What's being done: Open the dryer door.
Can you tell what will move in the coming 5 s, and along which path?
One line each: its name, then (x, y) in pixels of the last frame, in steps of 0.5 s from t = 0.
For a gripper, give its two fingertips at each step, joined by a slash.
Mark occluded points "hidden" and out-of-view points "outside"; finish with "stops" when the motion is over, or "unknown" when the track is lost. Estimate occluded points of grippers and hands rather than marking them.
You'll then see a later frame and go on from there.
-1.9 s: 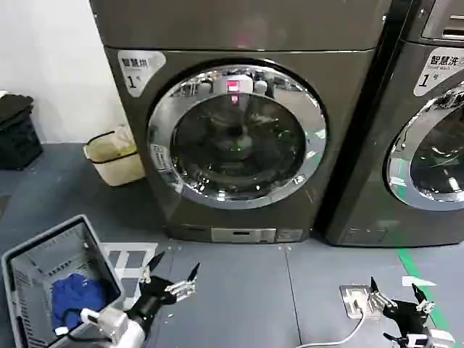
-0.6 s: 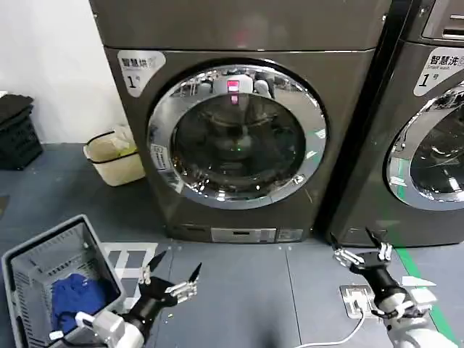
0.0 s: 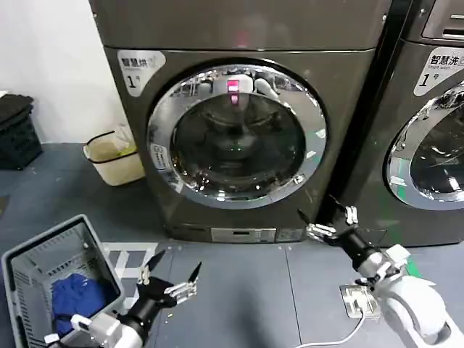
right gripper: (297, 210)/(330, 195) (266, 200)/(294, 181) (243, 190)/(269, 170) (227, 181)/(253, 162) (212, 176)/(238, 158) (197, 176)/(223, 158) (182, 175)/(208, 156) (167, 174)/(193, 153) (155, 175)/(181, 153) (146, 175)/(173, 153) (142, 177)/(168, 155)

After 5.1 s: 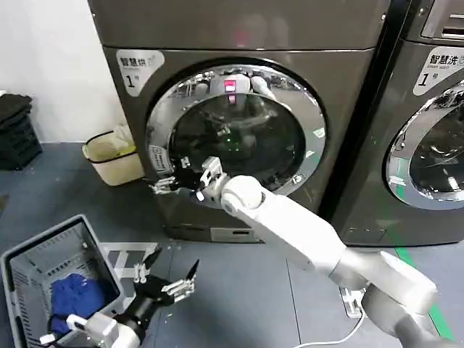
round chrome-rimmed dryer door: (235, 138) (234, 143) (234, 148) (234, 157) (237, 169) (248, 182) (262, 196) (285, 208) (321, 218) (351, 224) (372, 224)
left gripper: (162, 247)/(199, 259) (152, 245)/(190, 254) (143, 243)/(182, 249) (124, 235)/(160, 240) (114, 216)/(151, 222) (138, 203)/(169, 219) (171, 191)/(194, 219) (203, 184)/(223, 220) (235, 186)/(256, 224) (268, 188)/(289, 227) (301, 190)/(323, 227)
right gripper: (141, 178)/(167, 155) (144, 194)/(169, 168) (148, 210)/(172, 182) (150, 235)/(175, 200) (155, 269)/(181, 224) (202, 261)/(229, 220) (259, 243)/(286, 209) (294, 233)/(320, 202) outside outside outside

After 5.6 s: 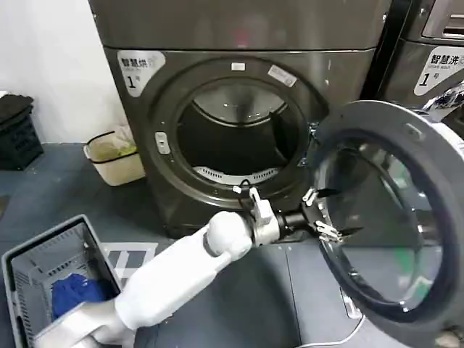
round chrome-rimmed dryer door: (397, 223) (409, 201) (413, 186) (412, 181) (412, 178) stops
left gripper: (341, 191)/(363, 228) (357, 182)/(381, 217) (370, 179)/(394, 213) (369, 182)/(393, 216) (355, 190)/(380, 226) (341, 197)/(367, 237) (260, 208)/(285, 242) (175, 213)/(206, 229) (117, 223)/(158, 230) (85, 240)/(130, 244) (72, 250)/(114, 254)

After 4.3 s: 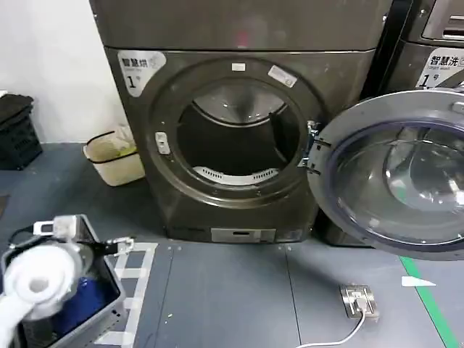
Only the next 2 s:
left gripper: (93, 233)/(138, 238) (74, 249)/(117, 253) (68, 253)/(109, 256) (65, 253)/(105, 255) (62, 253)/(102, 255)

